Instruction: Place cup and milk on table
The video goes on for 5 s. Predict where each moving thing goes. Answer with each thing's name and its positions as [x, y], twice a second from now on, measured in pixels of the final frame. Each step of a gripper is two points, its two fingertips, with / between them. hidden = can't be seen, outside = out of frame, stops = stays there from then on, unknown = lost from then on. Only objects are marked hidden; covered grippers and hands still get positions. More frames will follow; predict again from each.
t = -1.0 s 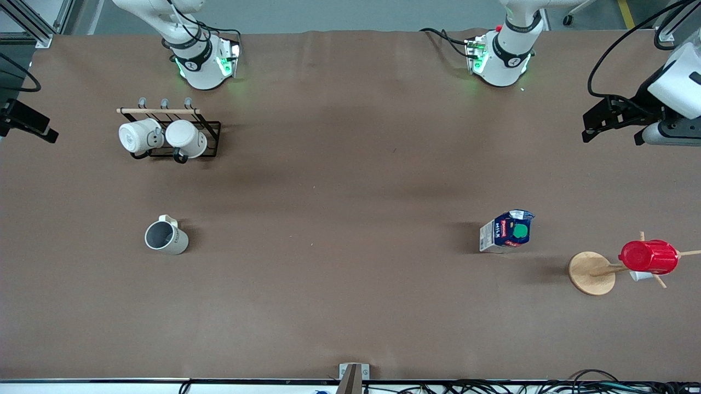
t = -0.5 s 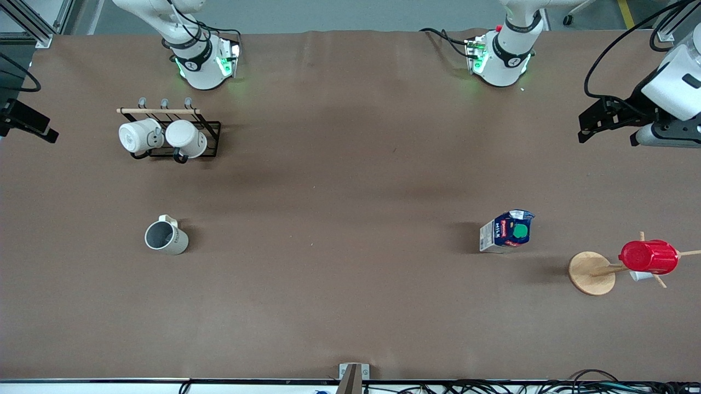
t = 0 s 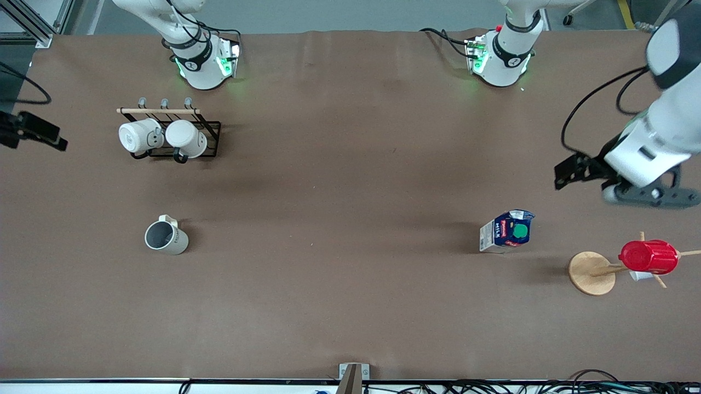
grey mug: [166, 235] [166, 235] [166, 235] [166, 235] [168, 235] [192, 233] [270, 222] [301, 214] [332, 206] [337, 204] [337, 204]
blue milk carton: [506, 232] [506, 232] [506, 232] [506, 232] [506, 233] [493, 232] [462, 226] [424, 217] [386, 208] [366, 202] [366, 200]
robot's left gripper: [559, 184]/[602, 188] [521, 227]/[558, 231] [508, 229]/[540, 233] [507, 225]/[527, 228] [509, 228]/[522, 229] [496, 226]/[510, 226] [465, 220]/[478, 219] [422, 209]/[435, 207] [383, 201]/[395, 199] [365, 197]/[377, 195] [355, 200]/[380, 196]
robot's right gripper: [21, 146]/[65, 148] [82, 221]/[118, 218] [120, 237]/[152, 233] [133, 242]/[159, 237] [150, 241]/[152, 240] [174, 237]/[175, 237] [262, 220]/[263, 221] [315, 206]/[316, 206] [322, 204]/[329, 204] [288, 205]/[319, 207] [160, 197]/[197, 208]

